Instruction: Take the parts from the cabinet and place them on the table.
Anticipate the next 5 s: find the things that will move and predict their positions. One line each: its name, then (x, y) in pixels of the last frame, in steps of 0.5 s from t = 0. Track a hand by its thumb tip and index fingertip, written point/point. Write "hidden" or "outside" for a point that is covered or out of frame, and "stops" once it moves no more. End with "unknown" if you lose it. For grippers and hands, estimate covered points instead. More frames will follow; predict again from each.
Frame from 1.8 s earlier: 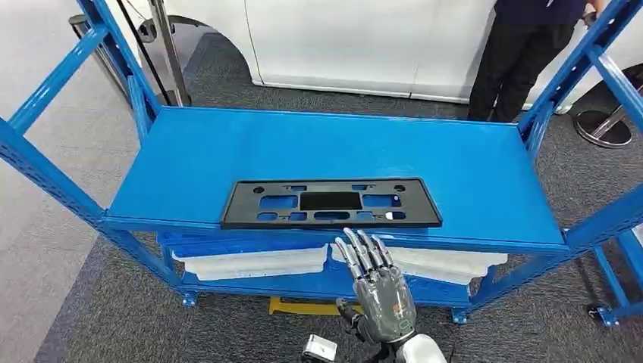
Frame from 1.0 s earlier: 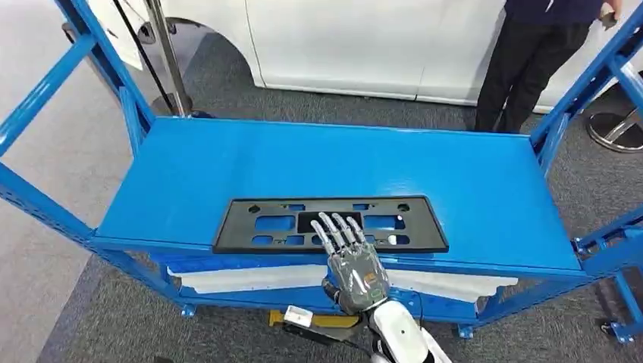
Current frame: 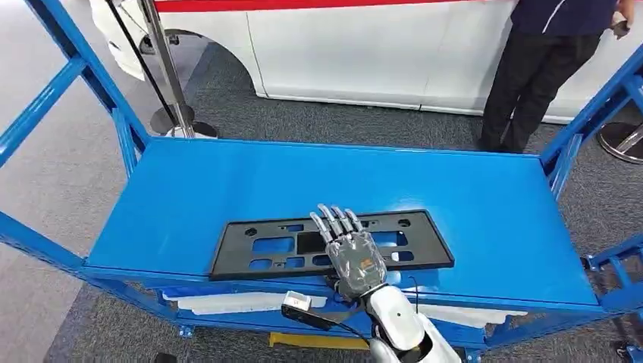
black license plate bracket: (331, 245) (338, 243) (337, 241) (337, 238) (331, 232) (302, 206) (301, 178) (372, 221) (427, 231) (406, 298) (422, 297)
five-fingered robot hand: (328, 275)/(312, 214) (340, 271)/(320, 210) (345, 265)/(329, 219) (350, 260)/(338, 229) (352, 255)/(345, 235) (345, 253)/(341, 229) (357, 259)/(358, 223) (398, 316)/(387, 283) (396, 306)/(384, 279) outside outside

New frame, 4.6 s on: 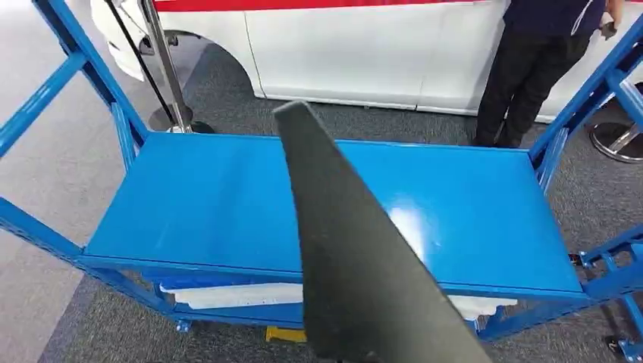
black license plate bracket: (402, 311) (427, 294) (452, 276) (473, 263) (478, 266) (503, 276) (518, 281) (525, 280) (539, 285) (558, 296) (565, 298)
five-fingered robot hand: outside outside outside (413, 335)/(396, 317) (417, 335)/(399, 317) (462, 341)/(430, 330) (489, 343)/(449, 334) (498, 342)/(456, 332) (519, 347)/(474, 334) (548, 354)/(502, 339) (553, 355)/(504, 340)

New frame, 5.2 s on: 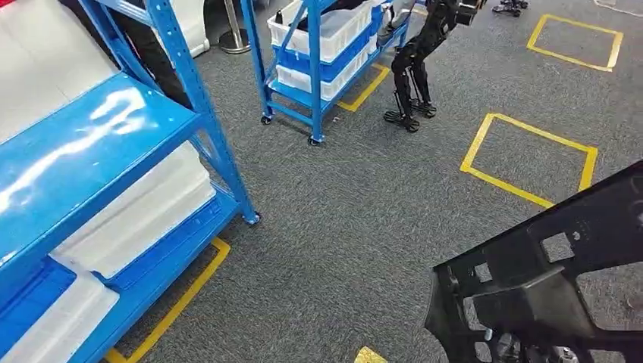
black license plate bracket: (568, 299) (563, 294) (555, 287) (548, 282) (543, 279) (535, 276) (525, 274) (516, 271) (509, 269) (505, 266) (503, 263)
five-fingered robot hand: (555, 356)/(505, 341) (550, 354)/(500, 337) (542, 354)/(494, 339) (530, 354)/(486, 340) (522, 354)/(482, 340) (508, 353)/(474, 339) (496, 351)/(466, 337) (486, 350)/(461, 336) (479, 348)/(456, 334) (476, 346)/(453, 332) (475, 345)/(452, 330)

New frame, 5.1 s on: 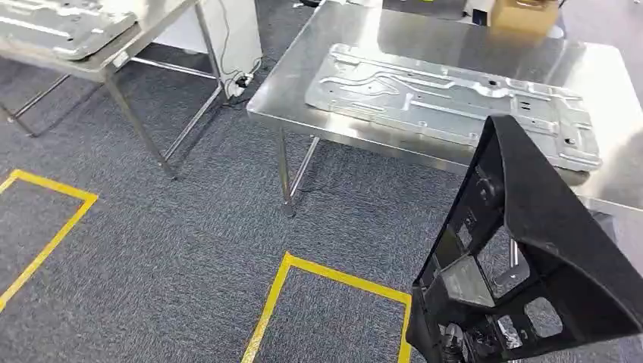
black license plate bracket: (502, 263) (492, 256) (466, 244) (429, 230) (412, 223) (408, 219) (400, 207) (392, 192) (388, 185) (387, 191) (391, 202)
five-fingered robot hand: (475, 345)/(452, 330) (470, 341)/(449, 328) (456, 316)/(443, 300) (434, 278)/(436, 256) (422, 258)/(426, 233) (416, 251)/(415, 224) (409, 235)/(405, 209) (403, 216)/(394, 192) (399, 207)/(388, 185) (398, 213)/(388, 191) (401, 223)/(392, 201)

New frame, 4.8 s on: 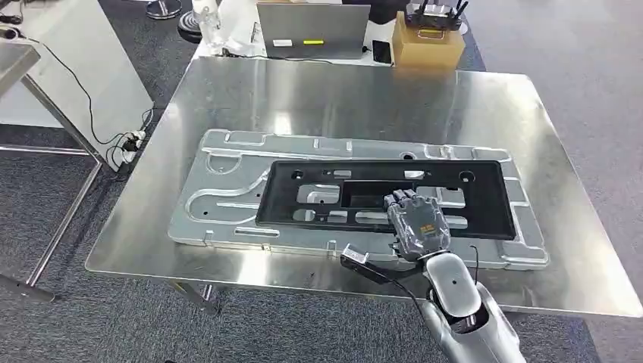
black license plate bracket: (387, 198) (397, 208) (405, 213) (392, 218) (408, 223) (403, 210) (397, 194) (389, 167) (390, 141) (380, 115) (389, 95)
five-fingered robot hand: (398, 220)/(388, 198) (406, 229)/(398, 207) (412, 234)/(406, 212) (392, 245)/(397, 187) (374, 247)/(395, 189) (374, 247)/(394, 189) (374, 249)/(393, 191) (367, 264)/(387, 206) (361, 308)/(375, 244) (387, 353)/(402, 314) outside

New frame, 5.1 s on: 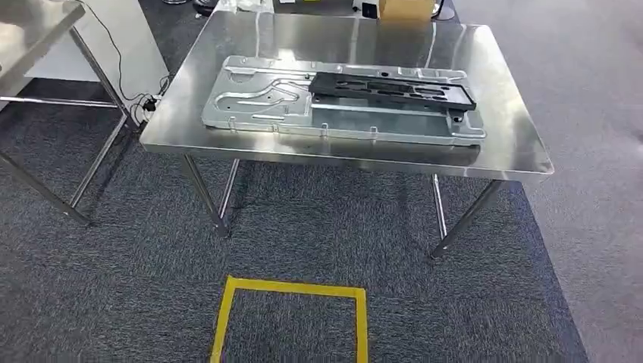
black license plate bracket: (392, 91) (408, 85) (457, 92) (517, 111) (579, 134) (630, 155) (641, 172) hidden hidden hidden hidden

